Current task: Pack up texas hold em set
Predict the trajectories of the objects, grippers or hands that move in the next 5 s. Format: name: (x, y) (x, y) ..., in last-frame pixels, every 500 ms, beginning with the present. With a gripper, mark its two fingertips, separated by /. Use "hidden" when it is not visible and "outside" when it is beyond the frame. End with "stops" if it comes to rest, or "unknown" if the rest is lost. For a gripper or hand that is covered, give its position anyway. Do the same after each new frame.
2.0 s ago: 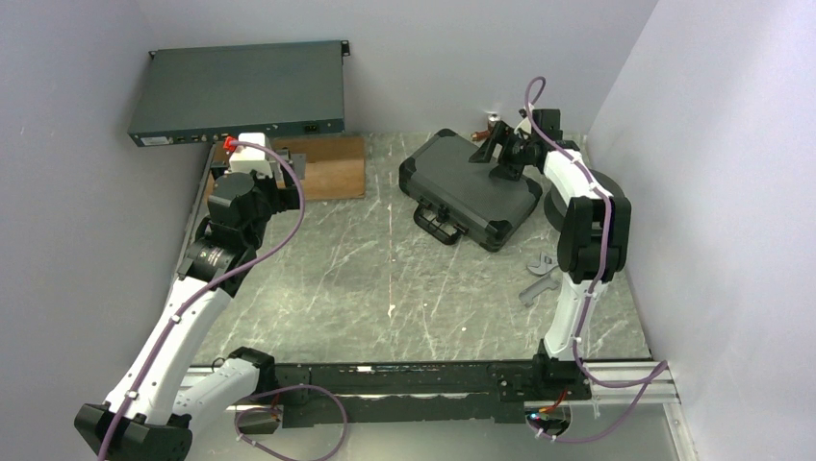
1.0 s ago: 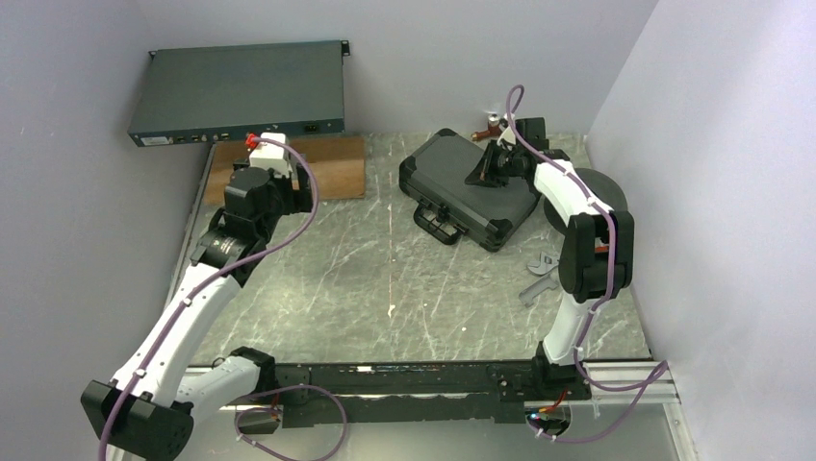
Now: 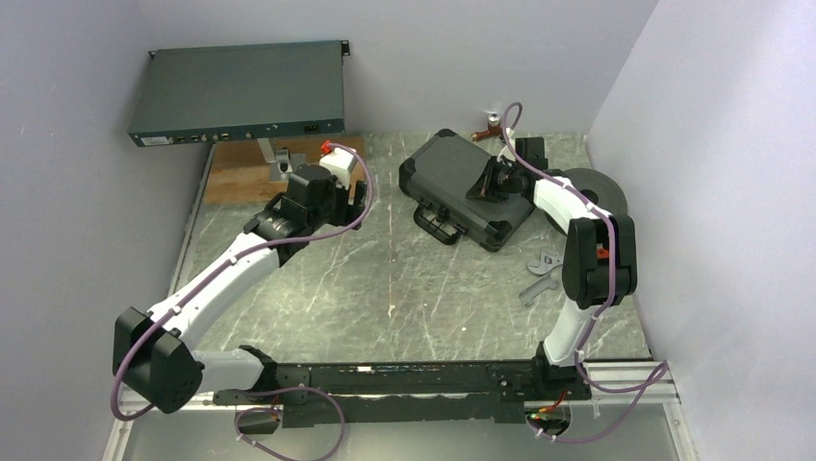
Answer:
robot's left gripper: (334, 198)/(364, 208) (356, 209)/(383, 218) (386, 222)/(399, 226) (403, 219)/(411, 225) (404, 225)/(410, 237) (418, 229)/(420, 231) (421, 234)/(422, 235) (423, 232)/(424, 233) (427, 233)/(428, 234) (432, 228)/(433, 229) (439, 217)/(440, 217)

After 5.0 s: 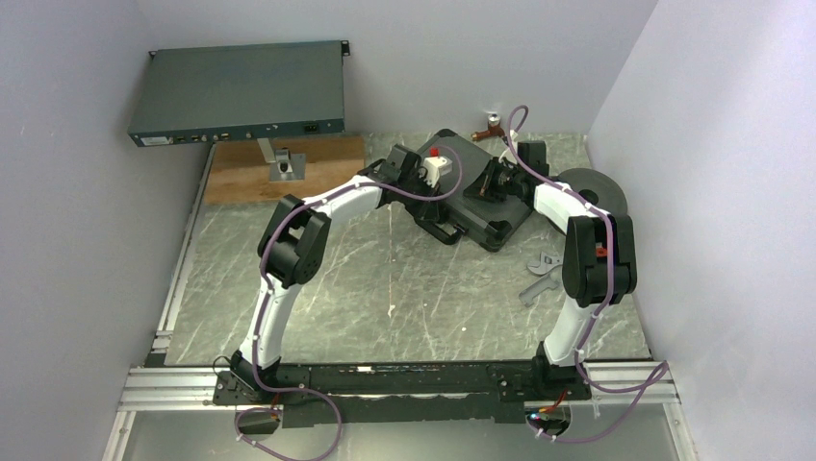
robot's left gripper: (439, 219)/(439, 219) (439, 214)/(439, 214) (439, 214)/(439, 214) (435, 222)/(435, 222) (434, 221)/(434, 221) (430, 218)/(430, 218) (416, 217)/(416, 217) (376, 191)/(379, 192) (296, 193)/(330, 209) (270, 216)/(314, 233) (260, 218)/(304, 232)
robot's right gripper: (465, 195)/(465, 195) (464, 195)/(464, 195) (464, 195)/(464, 195) (464, 195)/(464, 195) (463, 195)/(464, 195) (463, 195)/(464, 195) (465, 195)/(466, 195) (469, 207)/(470, 207) (454, 206)/(461, 204) (444, 201)/(459, 195) (448, 185)/(473, 173)

